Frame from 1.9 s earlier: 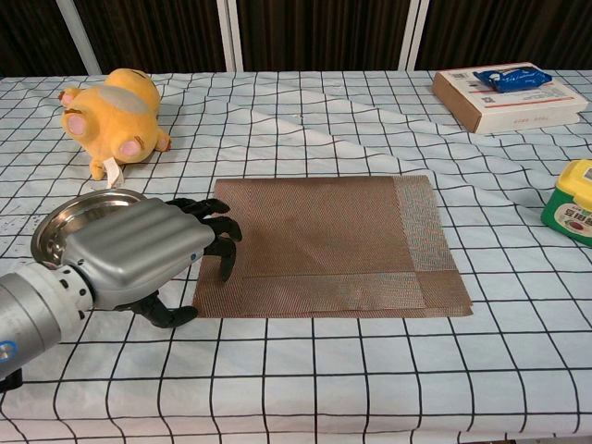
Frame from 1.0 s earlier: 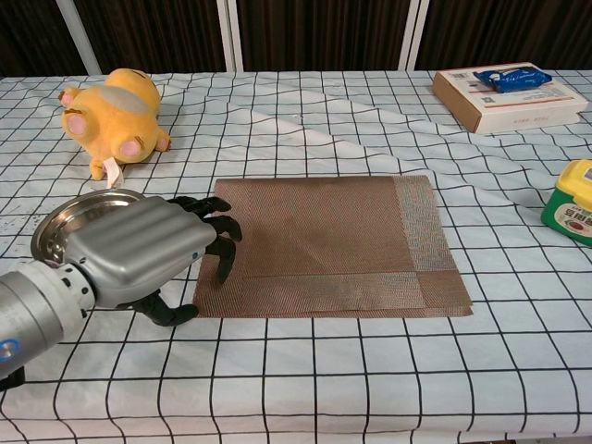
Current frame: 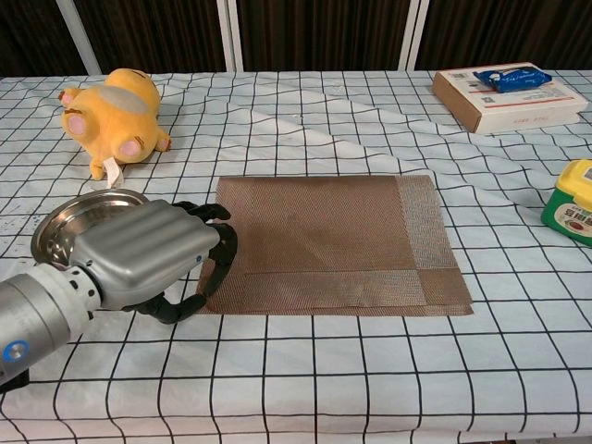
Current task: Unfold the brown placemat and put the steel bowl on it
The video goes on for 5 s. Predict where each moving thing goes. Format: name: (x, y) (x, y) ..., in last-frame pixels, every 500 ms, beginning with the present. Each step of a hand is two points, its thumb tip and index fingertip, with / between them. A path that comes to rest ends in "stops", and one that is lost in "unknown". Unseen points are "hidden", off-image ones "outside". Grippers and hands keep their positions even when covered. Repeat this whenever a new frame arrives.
brown placemat: (330, 245) (331, 244) (331, 240) (328, 224) (333, 186) (328, 208) stops
left robot hand: (204, 299)/(207, 294) (208, 287)/(211, 283) (229, 228)/(232, 222) (234, 97)/(235, 90) (234, 44)/(235, 33) (202, 74)/(213, 9) (149, 79)/(160, 1) outside outside outside outside
right robot hand: outside outside outside outside outside outside outside outside outside (590, 190)/(575, 77) (492, 245)/(435, 129)

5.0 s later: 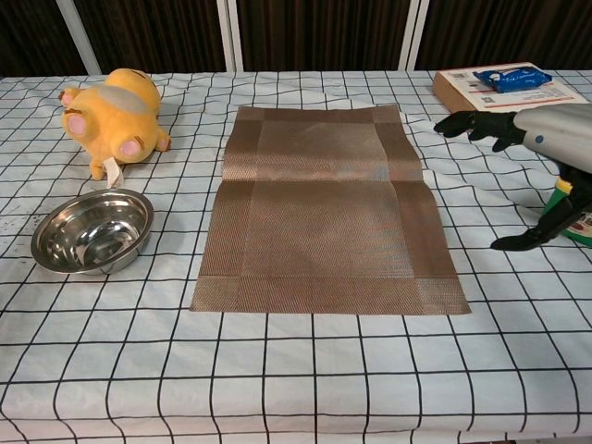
brown placemat: (327, 213) (327, 213) (327, 213) (327, 213) (326, 213) (323, 210) (322, 209) (317, 204) stops
right robot hand: (492, 245)/(435, 129) (485, 275)/(422, 167) (478, 303)/(416, 199) (471, 312)/(413, 210) (463, 317)/(408, 217) (455, 301)/(407, 214) (455, 306)/(416, 249) (446, 301)/(411, 241) (447, 281)/(415, 243) (445, 280)/(434, 269) (440, 277)/(435, 273)

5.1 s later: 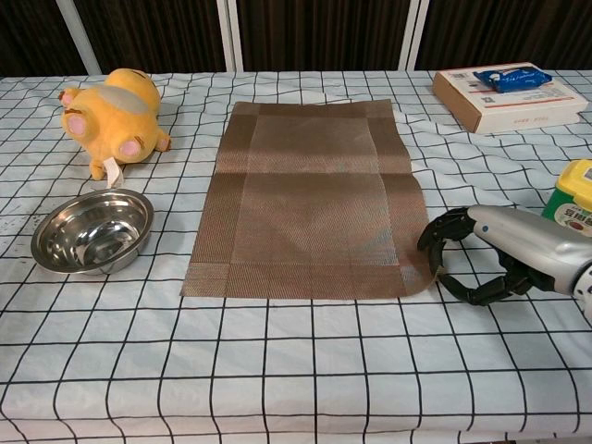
brown placemat: (315, 203) (317, 204) (340, 221) (382, 243) (415, 219) (444, 195) (450, 187) (451, 194) stops
left robot hand: outside outside outside outside outside outside outside outside outside (57, 121)/(82, 19) (167, 129)/(206, 44)
right robot hand: (439, 277)/(435, 272) (443, 276)/(439, 271) (500, 260)/(494, 259) (580, 234)/(572, 234) (590, 151)/(590, 147) (590, 90)/(590, 84) (590, 71)/(589, 63) outside outside outside outside

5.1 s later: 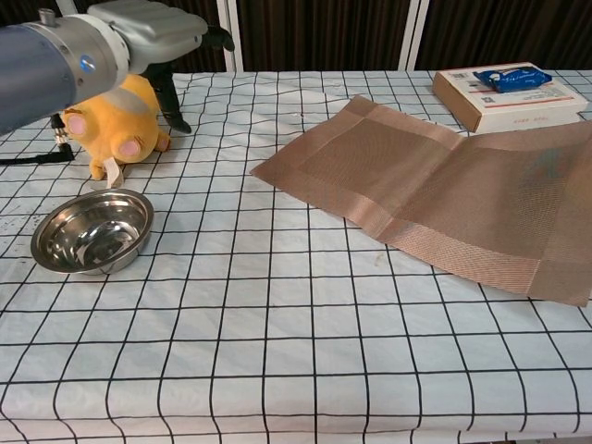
brown placemat: (451, 194) (451, 194) (451, 194) (451, 194) (452, 194) (453, 194) (453, 196) (441, 201) (437, 208) (417, 224) (378, 248)
left robot hand: (189, 130)/(231, 49) (218, 160)/(257, 90) (238, 167)/(274, 102) (251, 179)/(283, 120) (260, 180)/(294, 130) (274, 167)/(290, 148) (278, 155)/(282, 152) (267, 142)/(272, 138) (263, 154)/(270, 150) (241, 194)/(249, 190) (193, 236)/(202, 231)

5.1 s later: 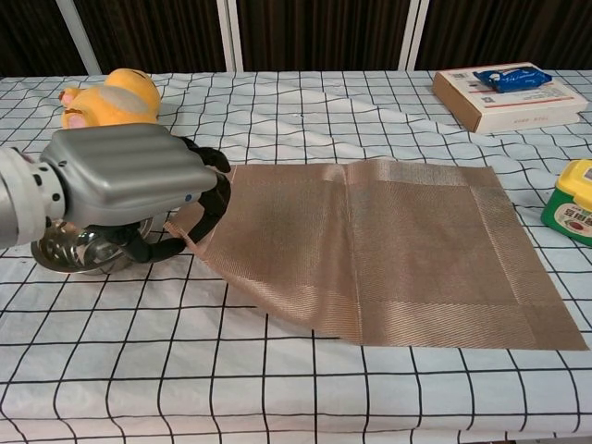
brown placemat: (370, 253) (354, 265) (335, 275) (324, 280) (319, 282) stops
steel bowl: (92, 232) (92, 232) (90, 232) (85, 231) (84, 231) (84, 231) (84, 231) (89, 228) (109, 189) (156, 157) (280, 194)
left robot hand: (183, 244)/(192, 240) (160, 272)/(170, 267) (134, 284)/(143, 280) (109, 296)/(158, 258) (58, 294)/(160, 205) (5, 275)/(73, 192) (7, 280)/(48, 219) (56, 273)/(79, 249) (91, 231)/(99, 218) (140, 196)/(139, 185) (258, 236)/(261, 222)

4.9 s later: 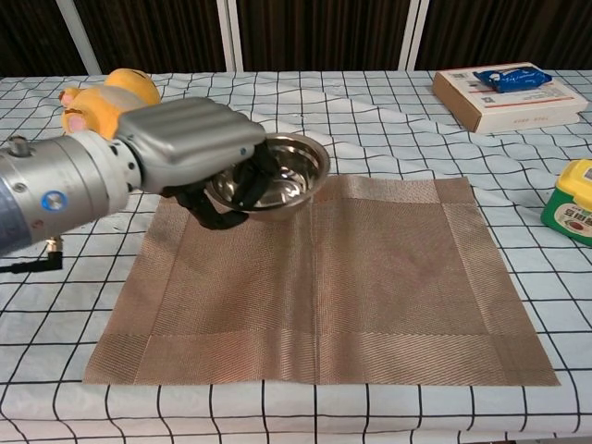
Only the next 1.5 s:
steel bowl: (267, 176) (305, 231) stops
left robot hand: (247, 216)/(244, 205) (263, 267)/(291, 221) (152, 224)/(202, 125) (25, 175)/(74, 55)

